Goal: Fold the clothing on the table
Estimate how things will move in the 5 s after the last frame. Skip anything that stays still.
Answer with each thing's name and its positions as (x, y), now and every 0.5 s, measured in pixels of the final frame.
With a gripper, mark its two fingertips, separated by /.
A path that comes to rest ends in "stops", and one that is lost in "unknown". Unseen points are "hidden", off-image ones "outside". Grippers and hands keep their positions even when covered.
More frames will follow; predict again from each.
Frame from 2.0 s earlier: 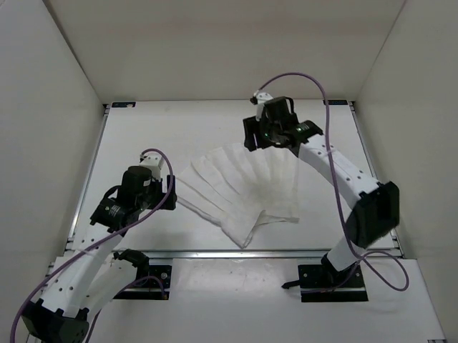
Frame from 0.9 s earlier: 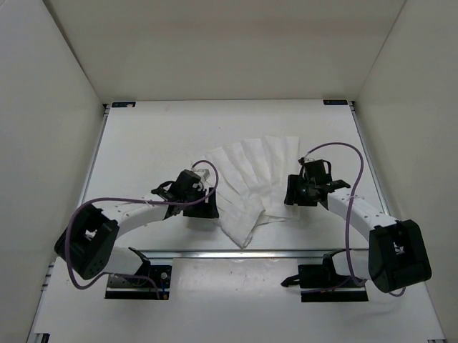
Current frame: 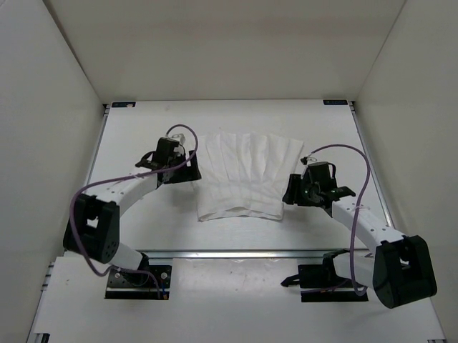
white pleated skirt: (242, 172) (242, 172) (242, 171) (242, 170) (243, 170) (242, 170) (243, 170) (243, 169) (229, 175) (227, 158) (230, 140)
robot's left gripper: (180, 179)/(201, 176) (187, 212)/(202, 210) (201, 214)/(208, 213) (207, 215)/(208, 215) (203, 213)/(218, 211) (198, 217)/(214, 214) (205, 216)/(214, 214) (206, 200)/(206, 200) (180, 114)/(180, 114) (182, 100)/(182, 100) (189, 180)/(192, 180)
robot's right gripper: (284, 199)/(293, 200) (284, 201)/(293, 202) (284, 202)/(290, 203) (281, 210)/(288, 210) (283, 209)/(286, 209) (280, 203)/(280, 203) (279, 201)/(279, 201) (280, 191)/(280, 191) (291, 140)/(291, 140) (255, 109)/(255, 109) (272, 179)/(272, 179)

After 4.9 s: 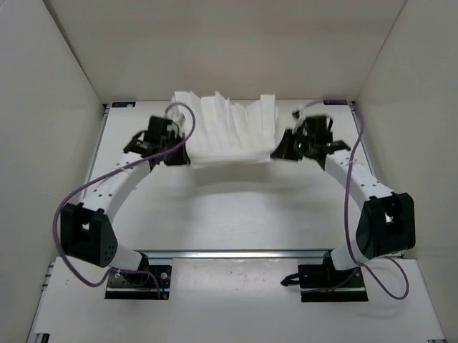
white pleated skirt: (228, 132) (241, 186) (241, 187) (240, 188) (237, 192) (236, 193) (234, 172) (230, 151) stops
robot's left gripper: (189, 160)/(189, 160) (181, 215)/(200, 214) (190, 225)/(206, 225) (199, 225)/(199, 225) (194, 223)/(194, 223) (196, 217)/(196, 217) (192, 178)/(192, 178) (185, 149)/(191, 141) (189, 147)/(199, 142) (196, 141)/(208, 138) (202, 145)/(205, 145)
robot's right gripper: (272, 156)/(272, 156) (278, 202)/(285, 203) (275, 224)/(284, 225) (278, 229)/(278, 229) (277, 226)/(277, 226) (282, 222)/(282, 222) (274, 179)/(274, 179) (276, 132)/(286, 136) (265, 140)/(269, 139) (261, 139)/(266, 138) (260, 142)/(262, 142)

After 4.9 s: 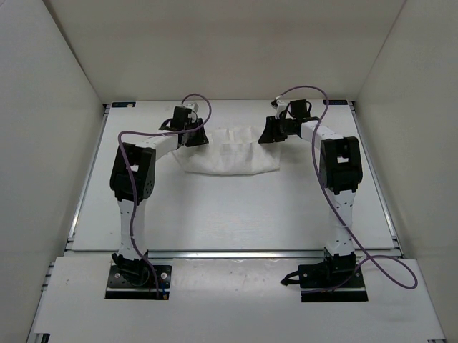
white pleated skirt: (230, 151) (229, 157) (224, 161) (226, 183) (220, 190) (222, 183) (229, 174) (234, 189) (231, 188) (225, 180) (226, 180)
robot's left gripper: (200, 144)/(208, 143) (203, 148)/(203, 148) (189, 142)/(189, 142) (181, 167)/(181, 167) (181, 175)/(181, 175) (179, 177)/(179, 177) (194, 159)/(194, 159) (190, 177)/(190, 177) (194, 165)/(194, 165) (179, 152)/(190, 146) (177, 190)/(189, 184)
robot's right gripper: (260, 142)/(263, 141) (262, 149)/(262, 149) (268, 150)/(268, 150) (274, 174)/(274, 174) (265, 174)/(265, 174) (253, 157)/(253, 157) (271, 157)/(271, 157) (284, 191)/(284, 191) (277, 178)/(277, 178) (279, 159)/(286, 161) (273, 189)/(282, 192)

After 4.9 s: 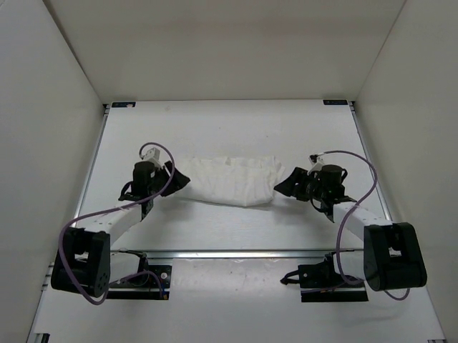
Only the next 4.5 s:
white pleated skirt: (225, 180) (228, 179) (241, 178) (248, 178) (241, 180) (237, 183) (233, 184) (230, 183) (226, 181) (223, 180)
robot's left gripper: (178, 184)/(189, 178) (177, 194)/(188, 188) (199, 192)/(199, 192) (218, 197)/(218, 197) (216, 198)/(216, 198) (214, 198)/(214, 198) (210, 200)/(212, 199) (191, 201)/(195, 198) (176, 198)/(180, 195) (171, 184)/(190, 177)
robot's right gripper: (275, 188)/(283, 190) (265, 195)/(270, 198) (281, 191)/(281, 191) (271, 164)/(271, 164) (221, 173)/(221, 173) (213, 185)/(213, 185) (204, 182)/(210, 181) (224, 152)/(224, 152) (207, 197)/(207, 197) (236, 171)/(236, 171)

